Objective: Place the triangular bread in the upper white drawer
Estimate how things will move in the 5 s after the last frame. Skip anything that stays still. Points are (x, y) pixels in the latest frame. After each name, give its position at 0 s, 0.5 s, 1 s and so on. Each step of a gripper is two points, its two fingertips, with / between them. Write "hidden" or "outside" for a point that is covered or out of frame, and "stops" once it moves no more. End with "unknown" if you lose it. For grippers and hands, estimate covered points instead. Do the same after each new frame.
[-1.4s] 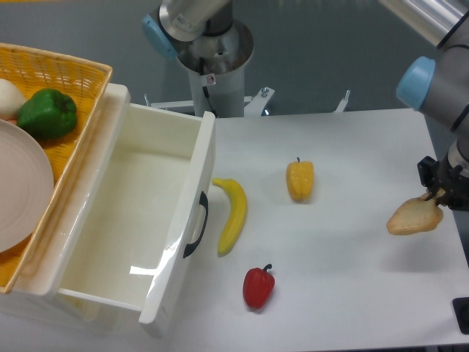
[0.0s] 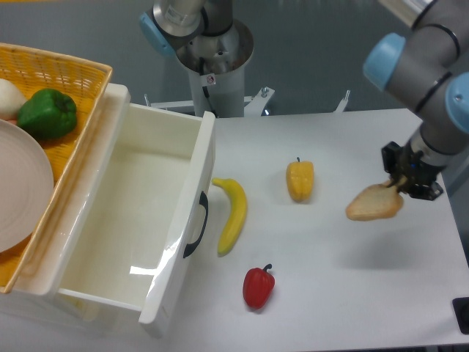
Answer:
triangular bread: (375, 203) (328, 195) (287, 189) (248, 190) (200, 195) (161, 199) (144, 203) (140, 207) (142, 210) (143, 213) (144, 215)
gripper: (393, 192)/(393, 192) (340, 181)/(340, 181) (305, 174)/(305, 174) (260, 178)/(260, 178) (217, 178)/(217, 178) (179, 187)/(179, 187) (165, 189)/(164, 189) (167, 200)/(152, 186) (169, 204)/(149, 184) (170, 205)/(149, 184) (205, 215)/(179, 198)

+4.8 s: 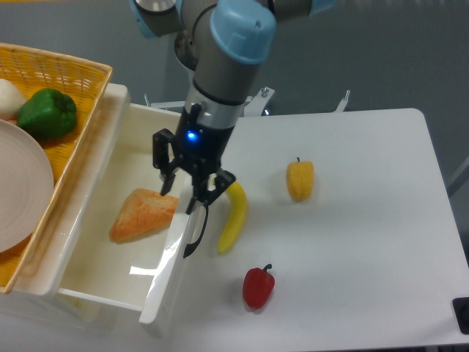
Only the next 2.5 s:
gripper: (186, 214)/(162, 196) (238, 213)/(208, 198) (325, 200)/(278, 182) (358, 193)/(312, 174) (364, 196)/(321, 178) (400, 218)/(362, 194)

